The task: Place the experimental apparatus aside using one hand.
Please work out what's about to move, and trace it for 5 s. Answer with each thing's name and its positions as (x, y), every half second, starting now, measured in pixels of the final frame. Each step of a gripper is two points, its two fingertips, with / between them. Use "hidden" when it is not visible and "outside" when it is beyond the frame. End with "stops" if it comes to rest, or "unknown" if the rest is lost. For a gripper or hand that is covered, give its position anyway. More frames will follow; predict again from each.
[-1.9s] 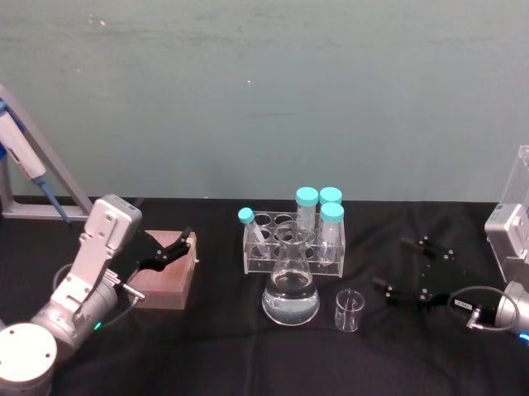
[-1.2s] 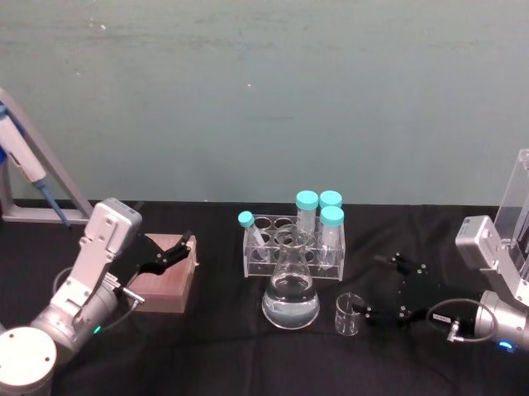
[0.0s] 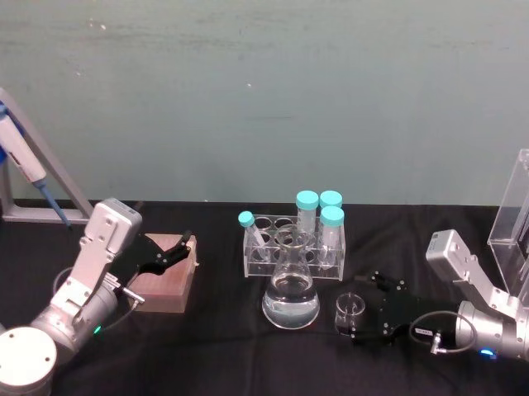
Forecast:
small glass beaker: (349, 312) (349, 312) (349, 312) (349, 312) (349, 311) (350, 307) (354, 301) (370, 273) (392, 243) (407, 226) (416, 221)
robot's right gripper: (341, 322)/(359, 279) (339, 322)/(356, 279) (335, 323)/(353, 280) (336, 323)/(353, 281) (337, 319)/(352, 284) (339, 312)/(349, 289) (342, 307)/(353, 285) (359, 274)/(374, 254) (382, 238)/(401, 223) (396, 221)/(417, 209) (402, 214)/(424, 203)

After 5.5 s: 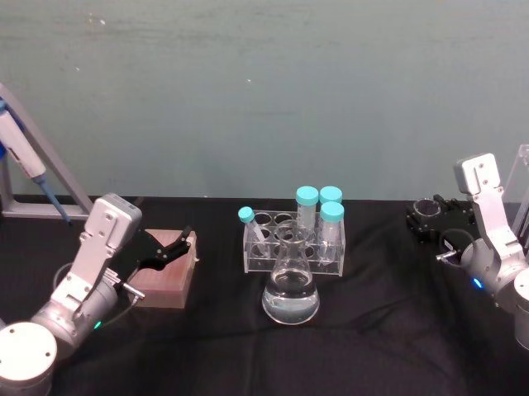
small glass beaker: (424, 218) (437, 218) (448, 220) (455, 225) (459, 227) (461, 229) (461, 229) (461, 229) (460, 238) stops
robot's right gripper: (414, 212)/(437, 203) (429, 211)/(453, 203) (440, 214)/(464, 207) (446, 219)/(471, 212) (451, 221)/(476, 214) (452, 223)/(477, 216) (452, 223)/(477, 216) (452, 223)/(477, 216) (443, 226)/(487, 213) (442, 226)/(488, 213) (438, 216)/(486, 200)

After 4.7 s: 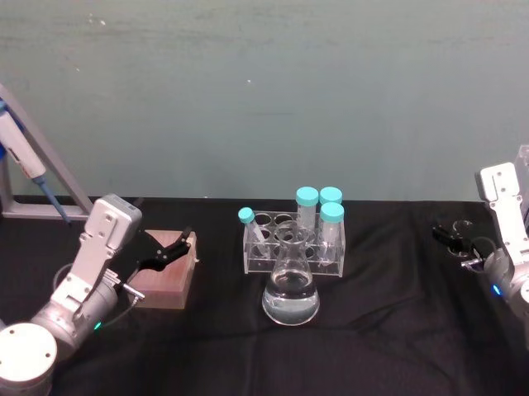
robot's right gripper: (442, 224)/(488, 211) (430, 209)/(478, 190) (402, 213)/(446, 186) (366, 238)/(401, 201) (338, 253)/(367, 213) (321, 258)/(348, 215) (312, 264)/(337, 220) (302, 263)/(327, 220) (296, 265)/(319, 224) (287, 262)/(308, 220) (281, 261)/(301, 220)

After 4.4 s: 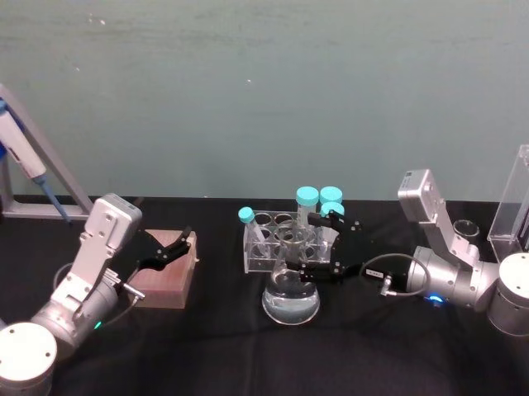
conical flask with clear liquid: (291, 279) (291, 279) (291, 279) (291, 279) (291, 279) (291, 279) (291, 279) (291, 279) (294, 272) (303, 262) (316, 263)
robot's right gripper: (289, 262)/(311, 220) (281, 261)/(302, 220) (279, 263)/(298, 222) (278, 266)/(297, 226) (277, 268)/(297, 228) (278, 265)/(295, 230) (282, 256)/(291, 238) (282, 256)/(291, 238) (286, 249)/(296, 231) (296, 238)/(307, 220) (307, 240)/(319, 222)

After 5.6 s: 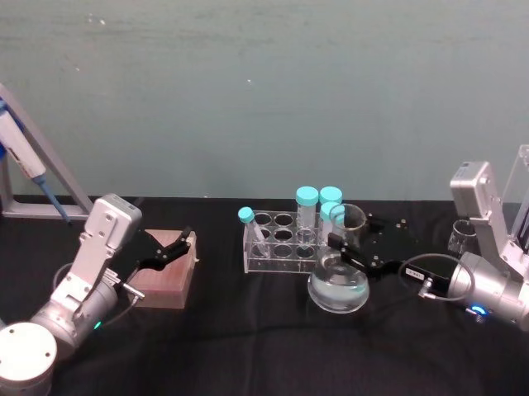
conical flask with clear liquid: (341, 263) (366, 257) (390, 251) (414, 249) (438, 248) (460, 250) (469, 253) (473, 257) (470, 258) (466, 262) (466, 267)
robot's right gripper: (333, 239)/(347, 222) (357, 230)/(373, 215) (385, 222)/(402, 210) (409, 216)/(428, 205) (434, 218)/(454, 208) (459, 221)/(480, 212) (468, 225)/(489, 217) (469, 227)/(491, 220) (466, 229)/(488, 221) (463, 233)/(484, 225) (463, 238)/(484, 230)

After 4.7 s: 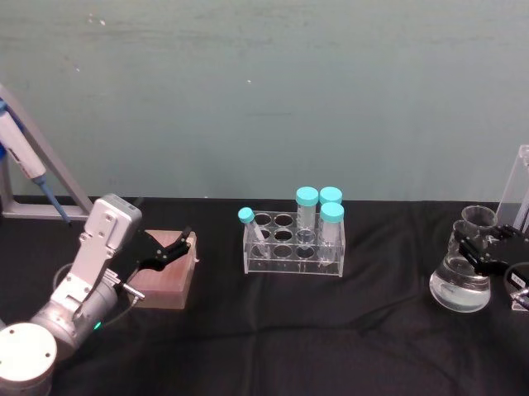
robot's right gripper: (463, 234)/(484, 226) (462, 240)/(483, 233) (462, 242)/(483, 234) (462, 242)/(483, 235) (458, 244)/(487, 234) (450, 248)/(496, 231) (453, 243)/(500, 225) (463, 226)/(513, 206) (462, 220)/(512, 195) (452, 249)/(501, 220) (471, 281)/(521, 254)

